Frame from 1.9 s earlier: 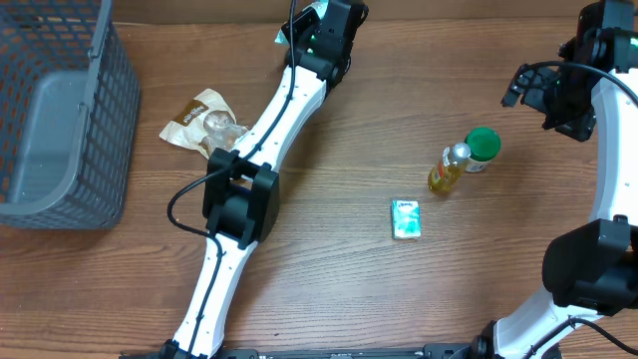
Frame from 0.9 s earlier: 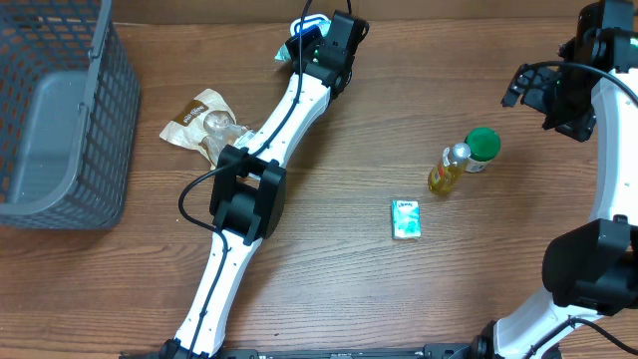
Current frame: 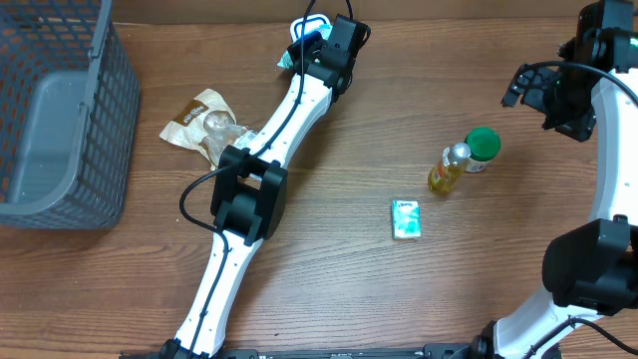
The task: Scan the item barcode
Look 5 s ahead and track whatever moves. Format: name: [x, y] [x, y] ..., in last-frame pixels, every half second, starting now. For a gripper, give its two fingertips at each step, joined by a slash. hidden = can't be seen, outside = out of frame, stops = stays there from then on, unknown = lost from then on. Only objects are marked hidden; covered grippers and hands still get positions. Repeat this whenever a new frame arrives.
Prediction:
teal wrapped packet: [304, 52] [304, 50] [302, 37] [304, 32] hidden [352, 162] [362, 171] [369, 177] stops
robot's left gripper: [297, 52]/[298, 53] [295, 51]/[296, 52] [295, 49]/[295, 51] [299, 27]/[300, 29] [318, 65]/[320, 68] [339, 142]/[341, 142] [368, 178]/[371, 179] [354, 175]/[392, 184] [349, 152]/[379, 160] [340, 159]/[341, 159] [357, 169]/[359, 169]

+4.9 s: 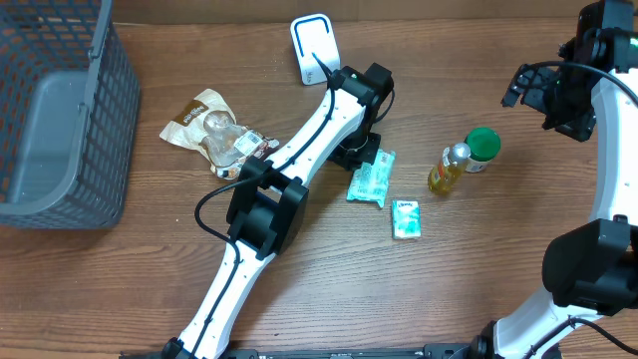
beige snack pouch with clear window: [217, 135] [217, 135] [217, 135] [217, 135] [217, 135] [217, 135] [217, 135] [221, 139] [227, 147] [234, 155] [257, 169]
robot's left gripper: [353, 168]/[355, 168] [359, 173]/[364, 175] [298, 111]/[314, 114] [191, 106]/[215, 103] [172, 128]/[210, 118] [196, 149]/[227, 140] [206, 144]/[240, 137] [189, 133]/[220, 122] [191, 138]/[223, 127] [198, 156]/[230, 146] [226, 168]/[261, 163]

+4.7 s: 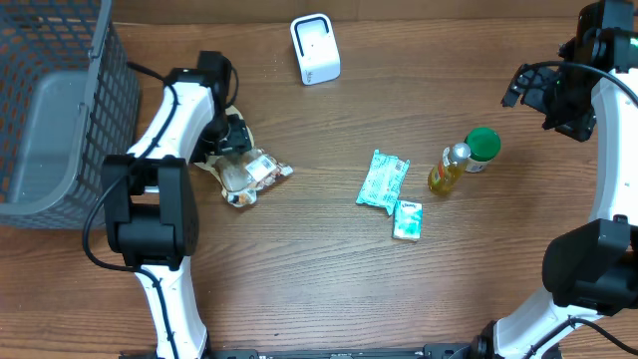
beige snack pouch with clear window: [236, 158] [271, 177] [306, 195] [312, 201] stops
robot's left gripper: [208, 160]/[241, 152] [240, 174]/[276, 172] [277, 187]/[313, 191] [285, 190]/[321, 196] [283, 193]/[320, 199] [269, 175]/[310, 177] [238, 165]/[284, 159] [242, 162]/[287, 157] [266, 176]/[311, 176] [269, 188]/[311, 187] [277, 187]/[314, 187]

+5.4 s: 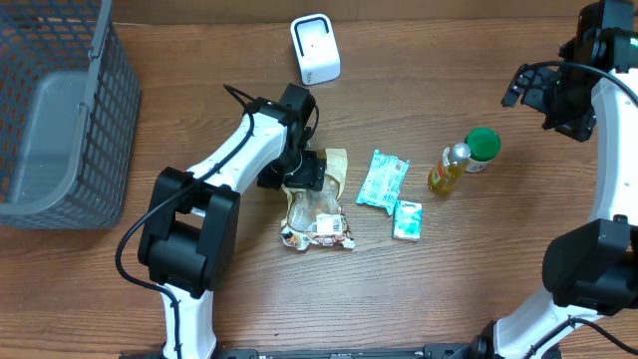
robot's left gripper: [281, 187]/[317, 188] [282, 187]/[319, 189] [282, 186]/[319, 188] [281, 186]/[319, 188] [282, 187]/[320, 189] [293, 188]/[312, 188] [291, 188]/[313, 189] [280, 188]/[319, 191] [285, 156]/[325, 166] [291, 172]/[320, 187] [268, 181]/[298, 184]

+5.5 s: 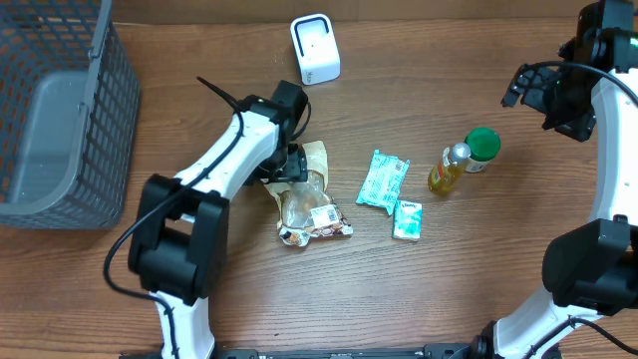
beige snack pouch with clear window: [304, 195] [304, 195] [304, 195] [304, 195] [304, 195] [304, 195] [304, 195] [304, 195] [305, 191] [306, 185] [306, 169]
robot's left gripper: [250, 180]/[292, 177] [247, 165]/[293, 172] [252, 171]/[296, 182] [253, 173]/[296, 185] [253, 173]/[296, 185] [253, 172]/[296, 184] [253, 172]/[296, 184] [260, 171]/[303, 180] [264, 180]/[303, 186] [283, 184]/[295, 185] [279, 164]/[284, 164]

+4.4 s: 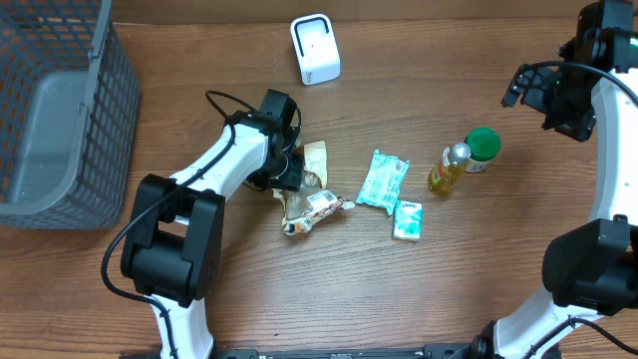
beige snack pouch with clear window: [306, 188] [306, 172] [306, 164] [303, 166] [296, 167] stops
robot's left gripper: [280, 184]/[297, 185] [279, 173]/[286, 173] [277, 155]/[277, 154] [274, 160]/[275, 160] [265, 167]/[265, 167] stops
robot's right gripper: [505, 102]/[553, 127] [505, 102]/[553, 127] [505, 102]/[553, 127] [505, 102]/[553, 127] [505, 102]/[553, 127] [505, 102]/[553, 127] [495, 90]/[539, 116] [437, 86]/[469, 115] [353, 97]/[389, 109] [335, 133]/[374, 141] [335, 142]/[374, 155]

